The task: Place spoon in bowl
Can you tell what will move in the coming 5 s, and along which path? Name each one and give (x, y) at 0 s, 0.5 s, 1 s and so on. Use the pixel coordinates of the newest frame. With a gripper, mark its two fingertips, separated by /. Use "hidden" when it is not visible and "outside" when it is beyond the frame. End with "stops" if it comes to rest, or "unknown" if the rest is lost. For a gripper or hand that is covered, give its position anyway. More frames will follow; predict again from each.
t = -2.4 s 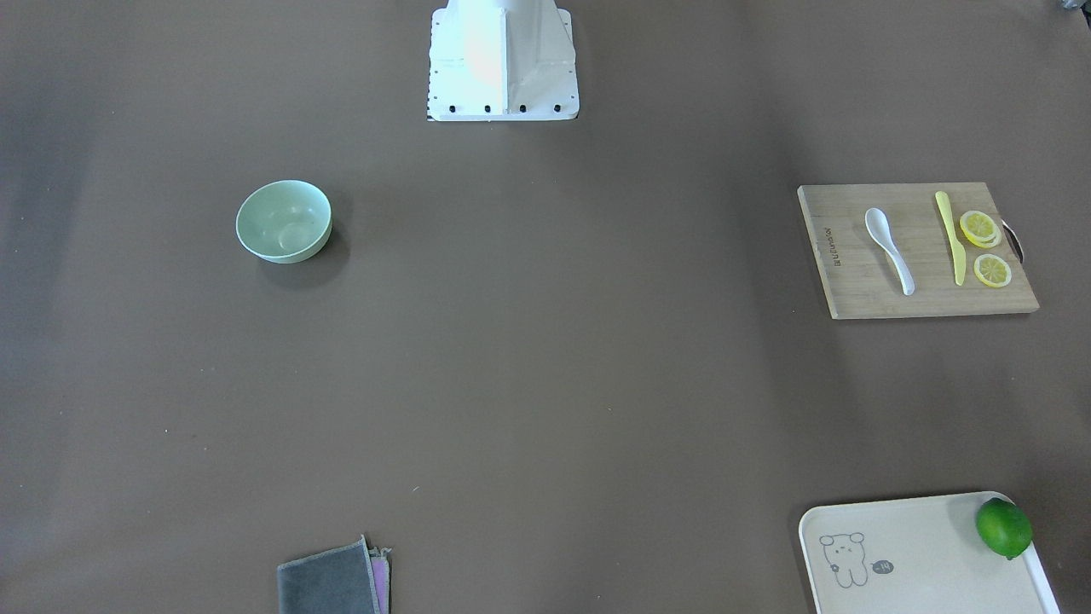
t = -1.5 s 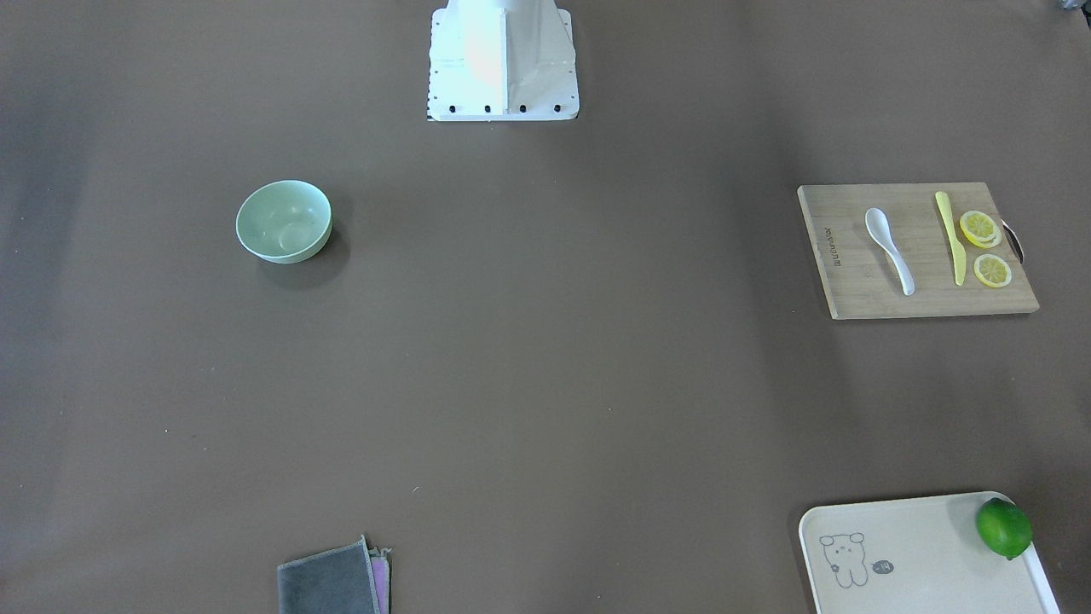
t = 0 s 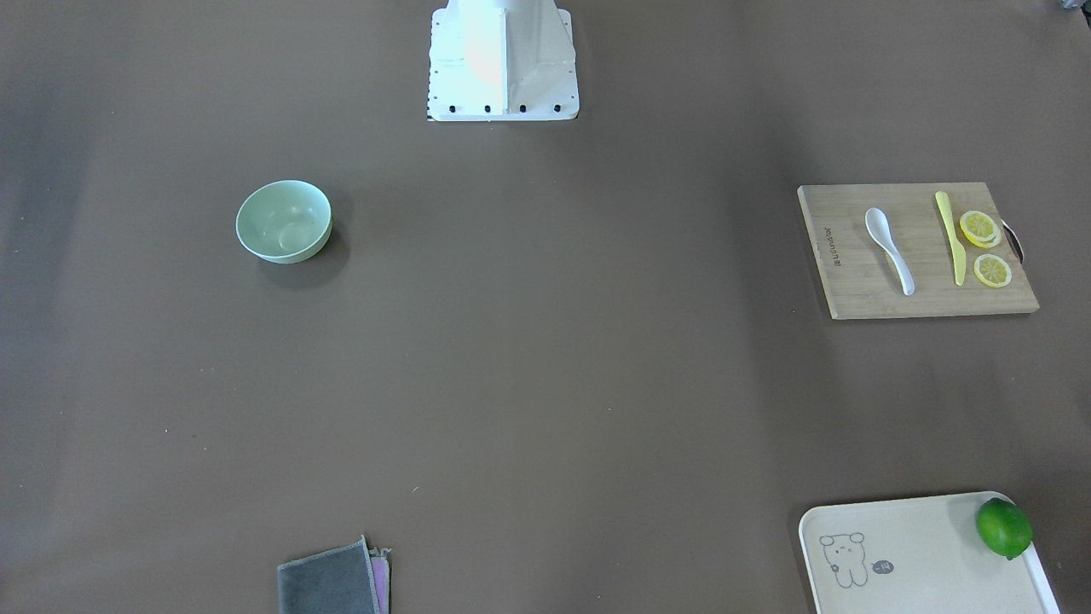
light green bowl: (283, 222) (283, 222) (283, 222) (283, 222) (283, 222) (283, 222) (287, 219) (291, 216) (324, 211) (388, 203) (452, 195)
robot's left gripper: outside outside outside outside/(1031, 236) (1025, 255)/(968, 248) (1004, 261)/(946, 254) (1000, 263)/(943, 257) (987, 267)/(931, 262) (956, 267)/(903, 268) (944, 267)/(900, 269) (929, 265)/(888, 266)
robot's right gripper: outside outside outside (48, 252)/outside (148, 245)/(89, 254) (232, 230)/(175, 240) (261, 228)/(215, 235) (253, 228)/(244, 230) (275, 217)/(273, 217) (357, 207)/(355, 207) (413, 200)/(411, 200)

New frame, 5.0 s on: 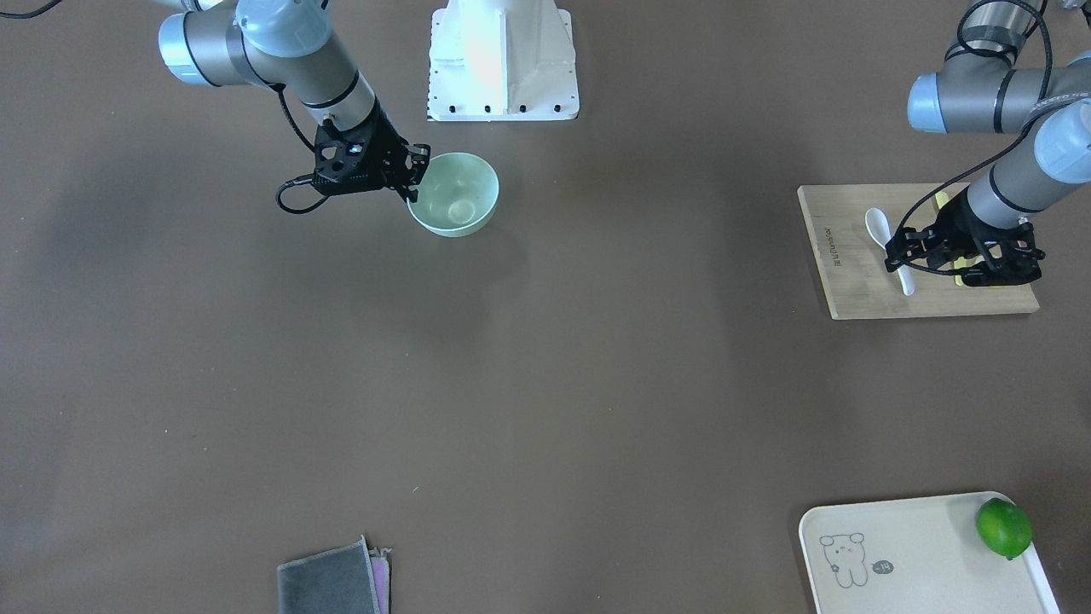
light green bowl: (453, 194) (468, 192) (478, 193) (481, 199) stops
white spoon: (888, 246) (888, 246) (884, 245) (873, 243) (818, 239) (693, 229) (568, 220) (512, 217) (501, 218) (491, 218) (491, 218)
robot's left gripper: (929, 265)/(888, 266) (920, 264)/(887, 265) (909, 265)/(888, 265) (892, 267)/(883, 267) (850, 262)/(841, 262) (706, 258)/(697, 258) (566, 244)/(556, 244) (510, 226)/(493, 226) (567, 221)/(510, 219) (747, 240)/(684, 234) (960, 254)/(890, 239)
robot's right gripper: (413, 200)/(411, 200) (433, 199)/(431, 199) (438, 198)/(436, 198) (439, 199)/(436, 199) (451, 199)/(420, 204) (424, 197)/(369, 204) (339, 218)/(281, 223) (281, 213)/(222, 218) (244, 214)/(184, 218) (150, 219)/(86, 227) (65, 226)/outside

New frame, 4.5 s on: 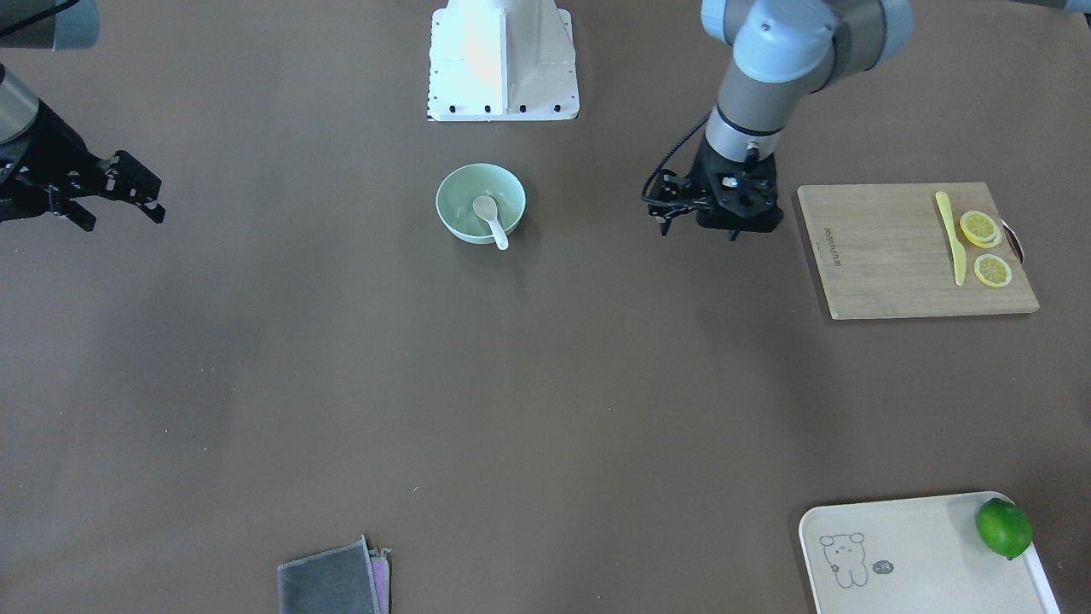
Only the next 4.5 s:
robot's left gripper: (728, 238)/(666, 233) (940, 254)/(871, 240) outside/(1026, 227) outside/(1064, 206) outside/(1069, 203) outside/(1070, 205) outside/(1080, 201) stops
robot's right gripper: (160, 218)/(96, 226) (73, 226)/(5, 236) (2, 229)/outside outside outside outside outside outside outside outside

